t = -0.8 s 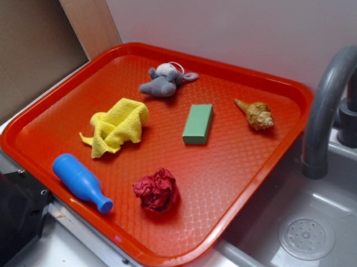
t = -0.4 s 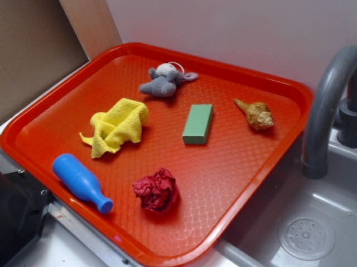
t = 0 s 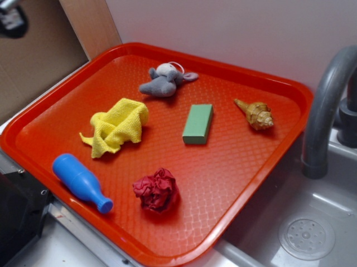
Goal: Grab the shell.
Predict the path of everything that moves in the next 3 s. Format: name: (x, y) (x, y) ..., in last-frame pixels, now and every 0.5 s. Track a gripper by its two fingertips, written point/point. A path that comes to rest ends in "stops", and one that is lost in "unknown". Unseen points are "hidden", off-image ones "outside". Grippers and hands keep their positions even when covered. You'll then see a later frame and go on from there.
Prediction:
tan spiral seashell: (257, 115) (257, 115) (257, 115) (257, 115) (257, 115) (253, 118) (248, 123)
black robot gripper: outside outside (137, 67)/(183, 56) (201, 87)/(247, 71) (236, 108)/(280, 91) (237, 118)/(273, 106) (234, 122)/(263, 116)

